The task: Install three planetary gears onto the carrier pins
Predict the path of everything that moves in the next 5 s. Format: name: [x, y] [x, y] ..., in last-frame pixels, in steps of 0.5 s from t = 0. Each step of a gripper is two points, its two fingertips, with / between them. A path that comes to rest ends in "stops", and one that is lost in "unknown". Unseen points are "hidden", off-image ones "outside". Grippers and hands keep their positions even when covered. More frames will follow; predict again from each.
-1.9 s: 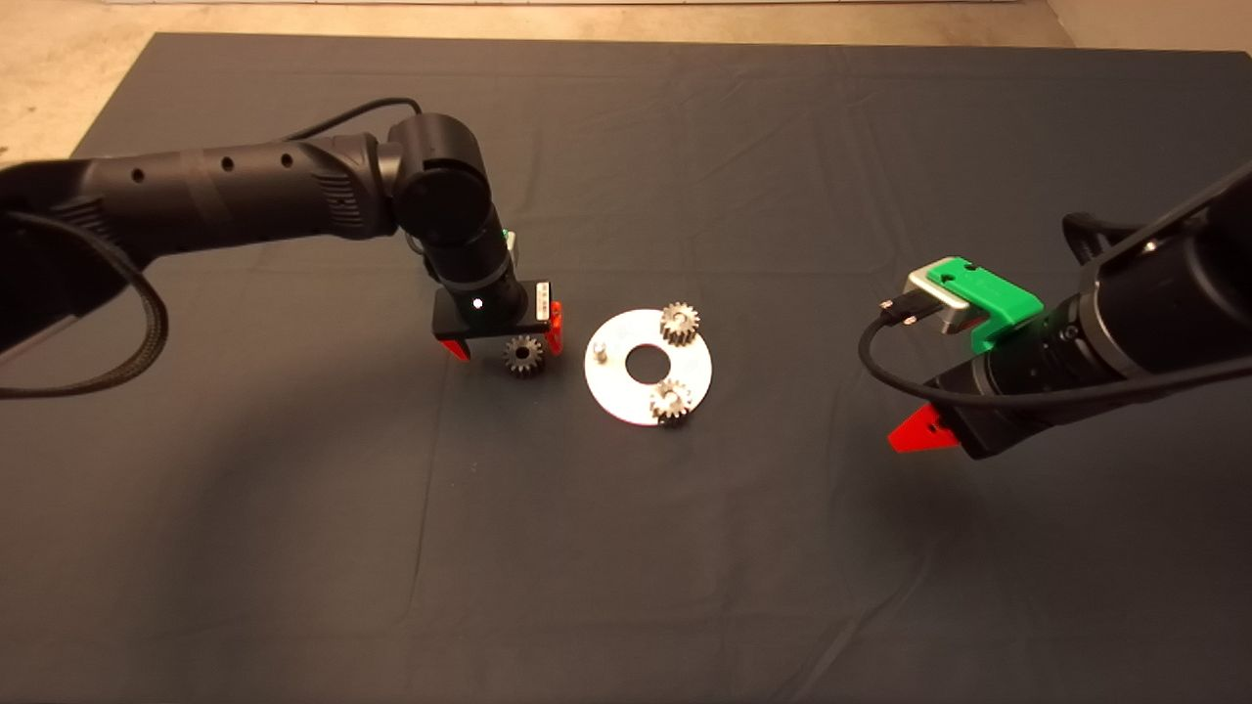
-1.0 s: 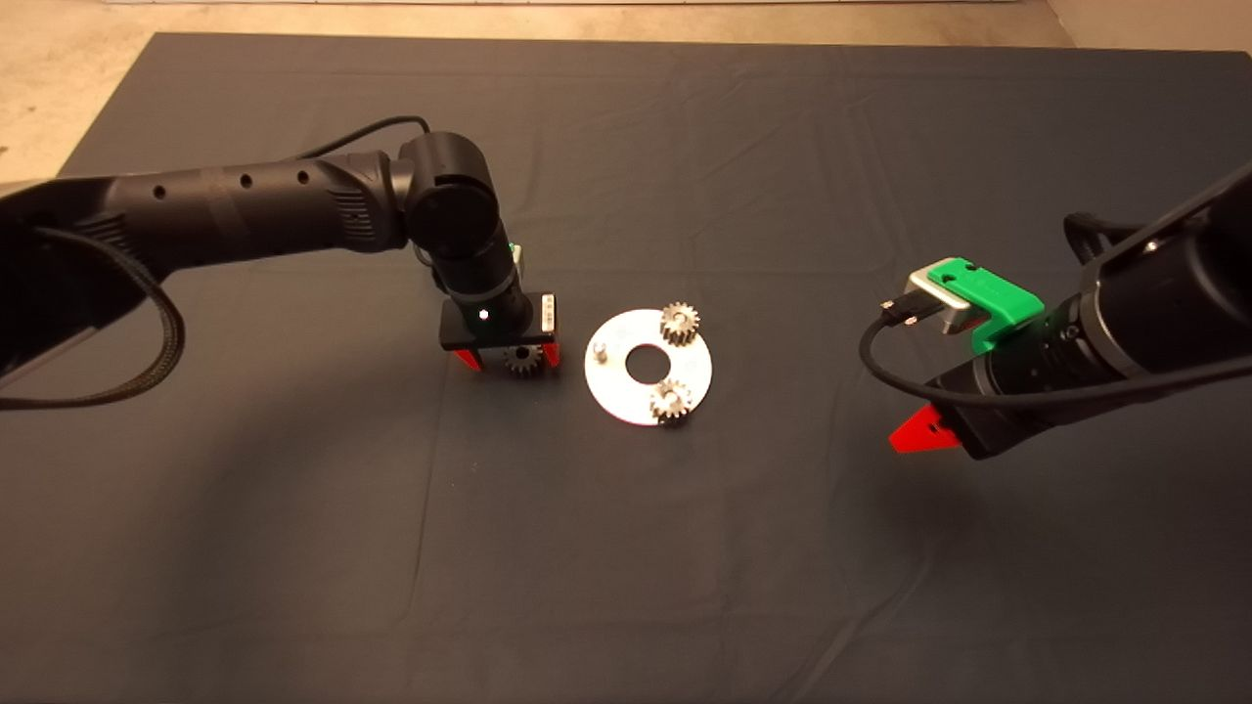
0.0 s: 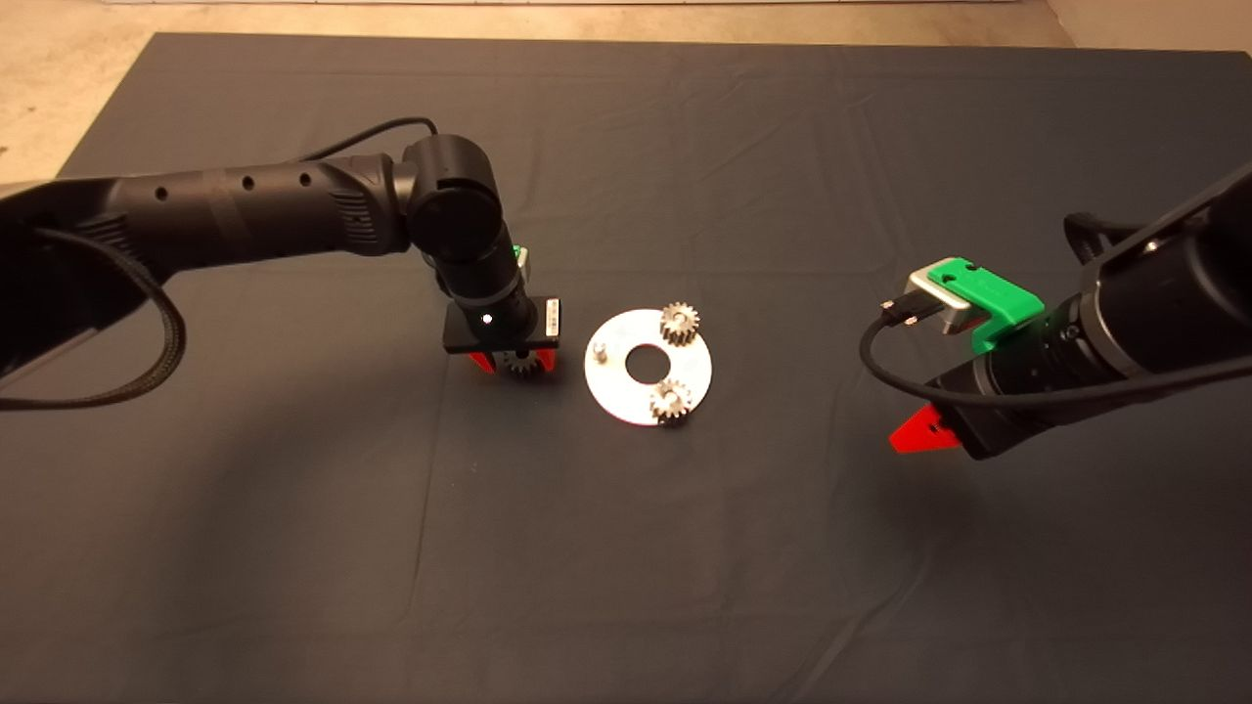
small metal gear: [520, 354] [517, 353] [514, 352] [516, 352] [522, 353] [528, 355] [529, 338] [545, 327] [566, 332] [578, 336] [586, 340]
robot's left gripper: [502, 370]/[546, 365] [501, 370]/[545, 365] [497, 361]/[541, 355] [508, 359]/[542, 354] [516, 359]/[546, 355] [525, 360]/[553, 357] [519, 353]/[548, 351] [543, 328]/[572, 328] [556, 334]/[585, 333] [579, 340]/[608, 340] [583, 341]/[612, 341]

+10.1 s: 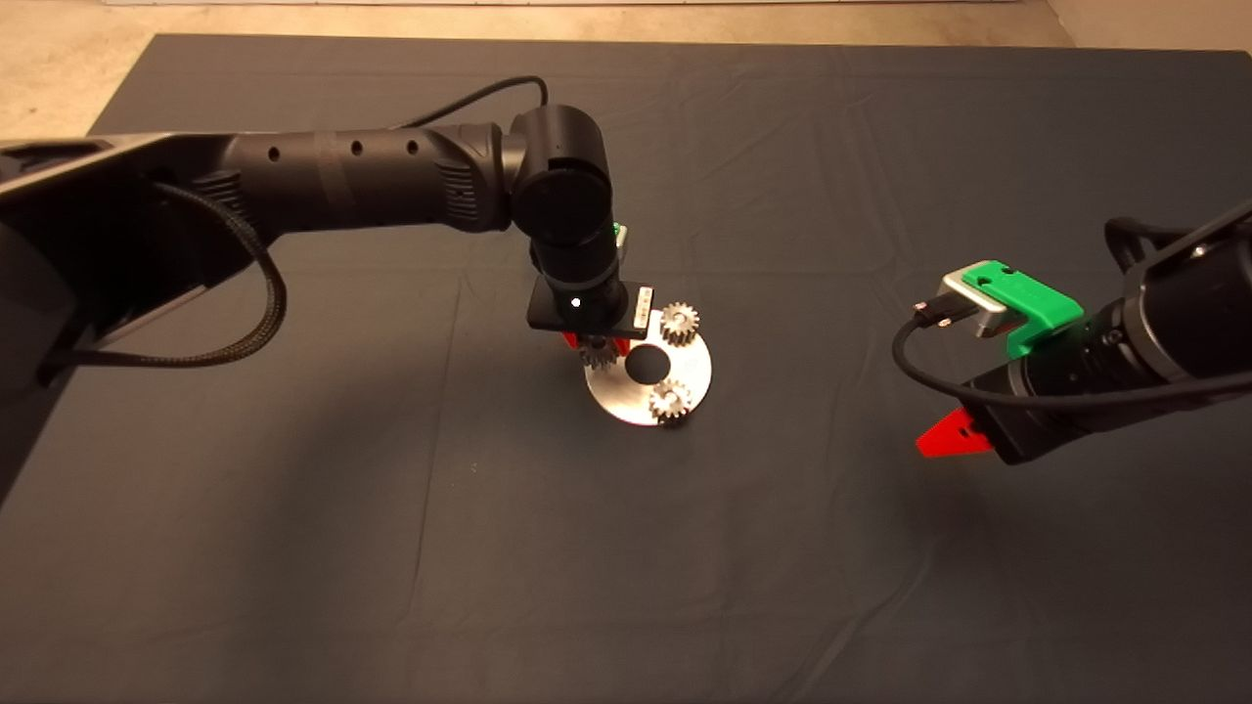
robot's left gripper: [590, 350]/[619, 352] [591, 350]/[619, 352] [593, 347]/[621, 351] [599, 343]/[627, 346] [604, 341]/[632, 344] [602, 340]/[630, 344] [602, 340]/[629, 344] [598, 336]/[626, 339] [589, 331]/[617, 332] [584, 329]/[617, 331] [573, 327]/[615, 330]

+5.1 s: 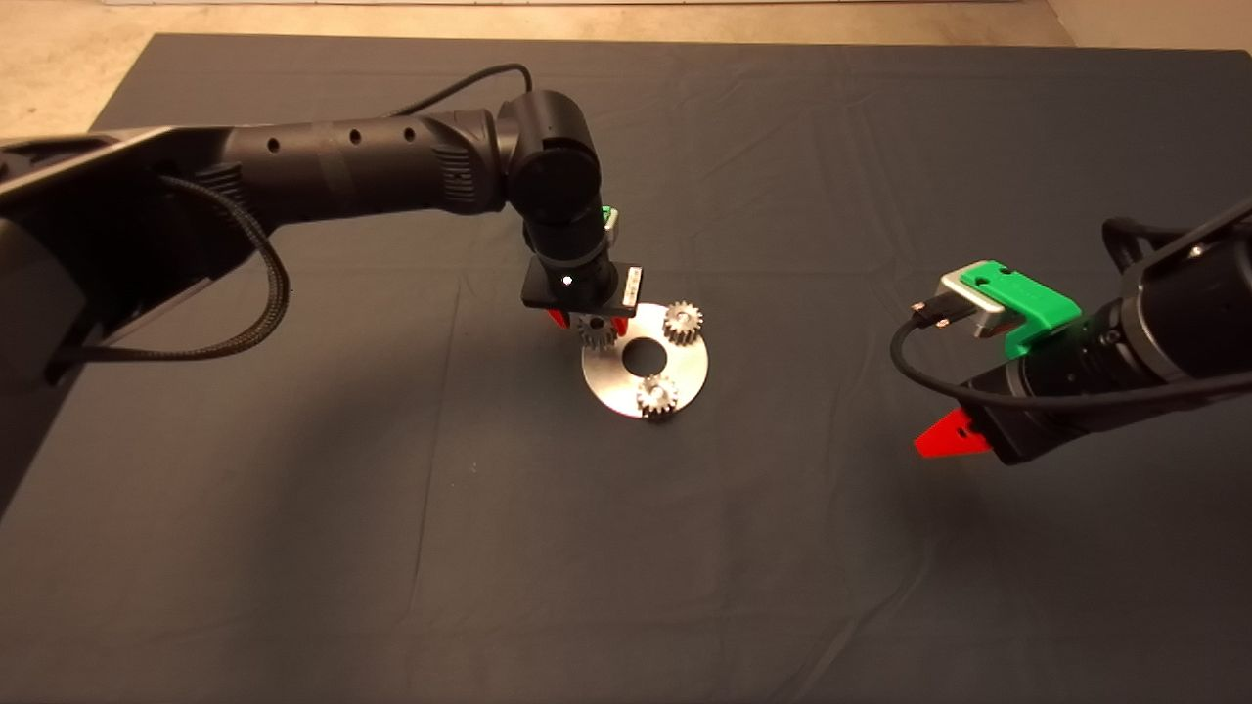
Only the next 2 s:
robot's left gripper: [573, 327]/[615, 330] [567, 326]/[614, 329] [576, 284]/[632, 284] [548, 287]/[613, 287] [477, 328]/[549, 337]

